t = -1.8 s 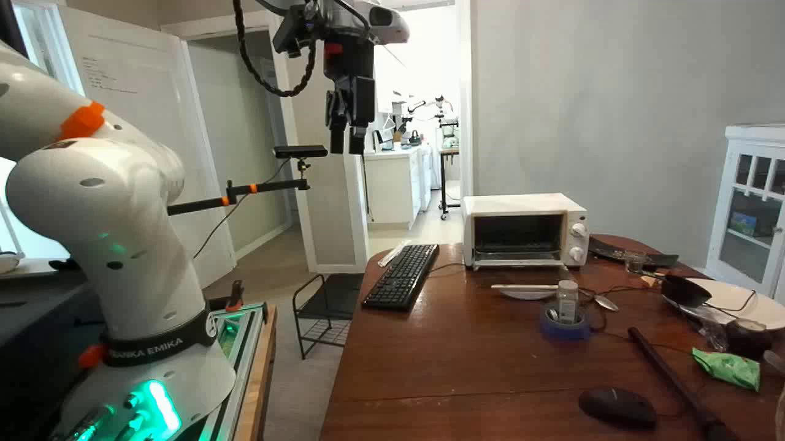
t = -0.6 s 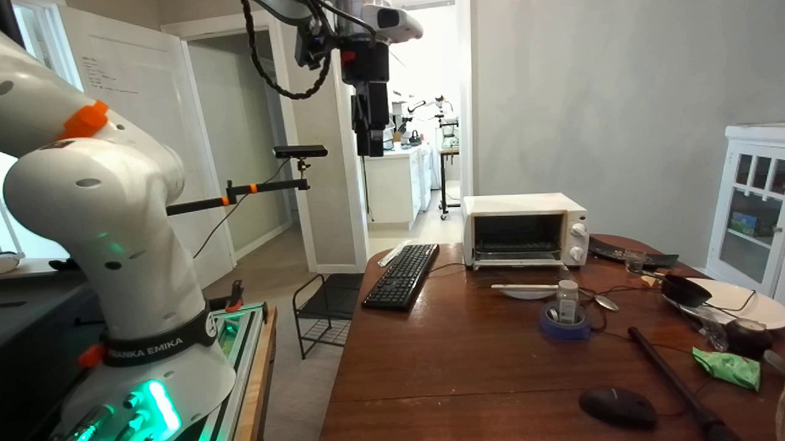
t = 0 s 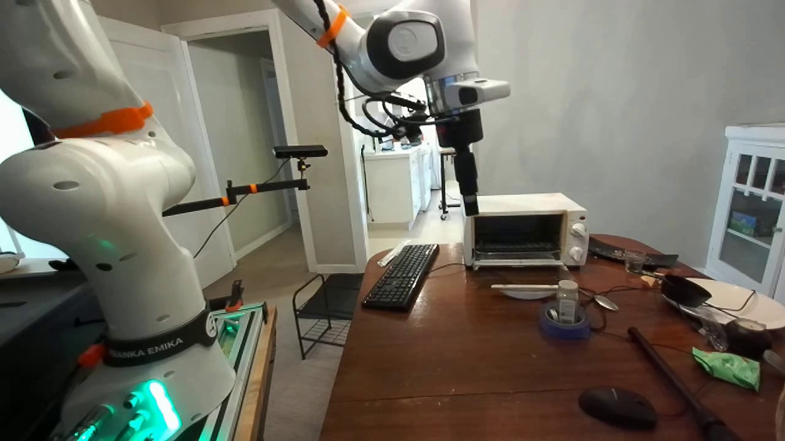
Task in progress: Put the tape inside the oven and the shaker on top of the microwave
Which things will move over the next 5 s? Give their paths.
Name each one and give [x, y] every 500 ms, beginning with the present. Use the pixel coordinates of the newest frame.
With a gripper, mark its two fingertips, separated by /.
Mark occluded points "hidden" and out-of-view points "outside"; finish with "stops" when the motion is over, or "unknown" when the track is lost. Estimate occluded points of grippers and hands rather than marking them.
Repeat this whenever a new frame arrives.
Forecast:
gripper: [474, 215]/[471, 202] [525, 264]/[529, 246] [537, 281]/[544, 261] [528, 307]/[536, 286] [555, 304]/[559, 282] [570, 319]/[572, 295] [567, 344]/[565, 316] [570, 347]/[566, 318] [576, 345]/[570, 315] [571, 353]/[565, 324] [569, 351]/[567, 337]

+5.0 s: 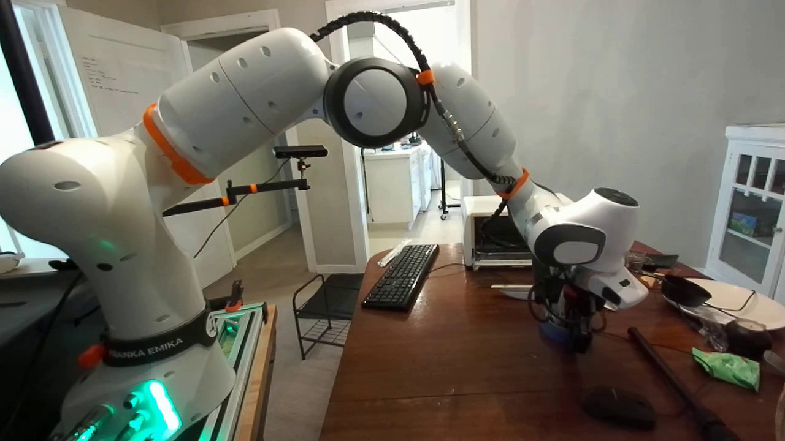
blue tape roll: [565, 326] [566, 327] [567, 328] [568, 326] [569, 313] [570, 300] [572, 293] [574, 287] [576, 281] [565, 263] [547, 251]
clear glass shaker: [568, 306] [568, 307] [569, 308] [569, 306] [569, 294] [569, 282] [568, 286] [567, 294] [566, 303] stops
small metal lid: [554, 318] [555, 319] [556, 320] [557, 319] [557, 306] [558, 294] [557, 306] [556, 323] [555, 341] stops
gripper: [569, 351]/[567, 337] [570, 345]/[568, 338] [572, 346]/[570, 339] [570, 347]/[568, 341] [569, 343]/[567, 336] [573, 321]/[571, 314] [574, 312]/[572, 305] [572, 298]/[571, 291] [576, 301]/[575, 295] [569, 286]/[568, 281] [544, 258]/[541, 252]

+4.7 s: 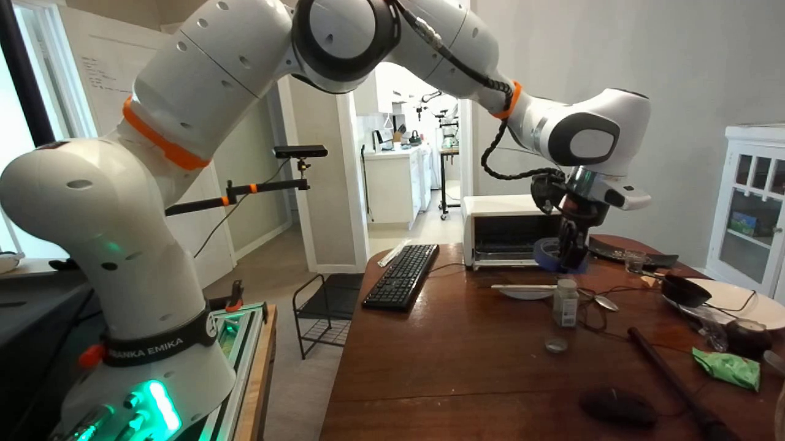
blue tape roll: [561, 256] [540, 249] [520, 242] [506, 237] [493, 233] [493, 237] [495, 241] stops
gripper: [561, 275]/[560, 270] [529, 259]/[526, 253] [526, 262]/[523, 256] [509, 260]/[507, 255] [497, 253]/[496, 248] [496, 245]/[496, 240] [495, 250]/[492, 235] [519, 245]/[516, 223] [558, 241]/[551, 225] [558, 265]/[553, 257] [543, 286]/[534, 275]

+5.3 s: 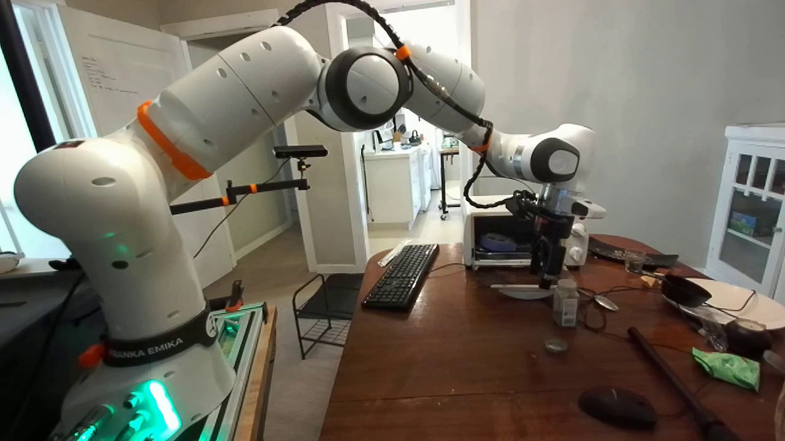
clear glass shaker: [565, 304] [565, 304] [565, 304] [565, 303] [564, 303] [563, 302] [582, 290] [626, 289] [625, 282] [577, 256] [533, 230]
gripper: [545, 289]/[534, 275] [535, 296]/[523, 282] [549, 294]/[536, 278] [573, 301]/[557, 284] [572, 314]/[556, 297] [569, 313]/[558, 303] [581, 303]/[573, 293] [630, 293]/[629, 283] [630, 316]/[636, 308] [584, 292]/[582, 282] [529, 231]/[523, 223]

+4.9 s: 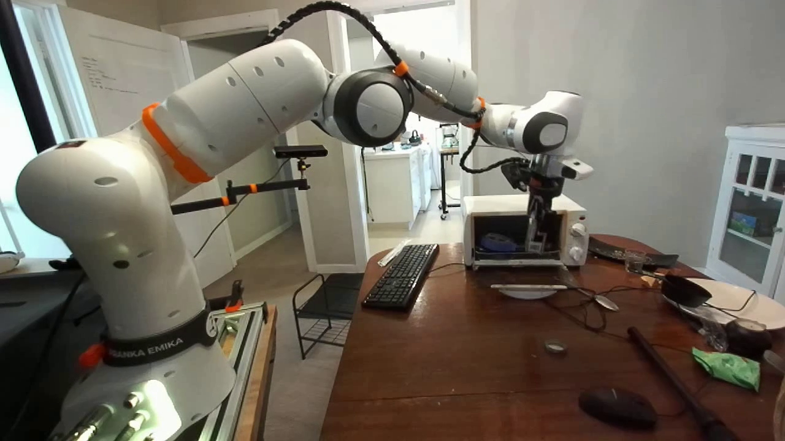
clear glass shaker: [536, 234] [513, 200] [500, 182] [493, 173] [487, 178] [481, 183] [476, 187] [473, 190] [472, 191] [473, 192] [468, 214]
gripper: [537, 240]/[531, 232] [507, 196]/[499, 189] [510, 197]/[501, 190] [498, 177]/[487, 174] [484, 178]/[470, 177] [486, 186]/[472, 185] [484, 192]/[470, 190] [481, 195]/[468, 194] stops

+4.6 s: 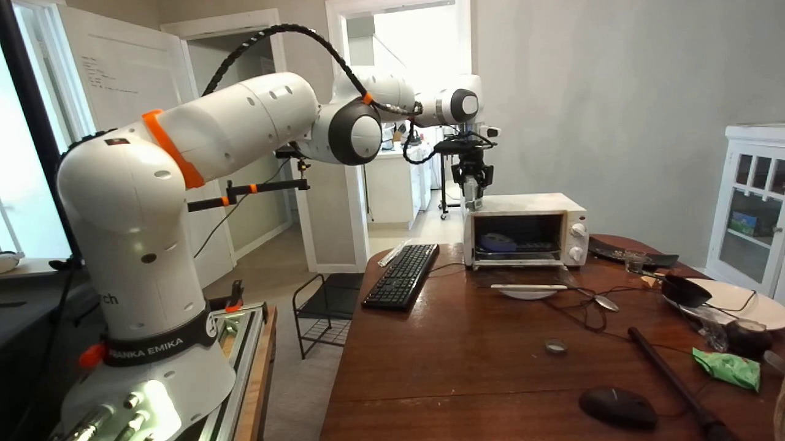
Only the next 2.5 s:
clear glass shaker: [473, 192] [466, 219] [459, 246] [451, 270] [443, 268] [443, 268]

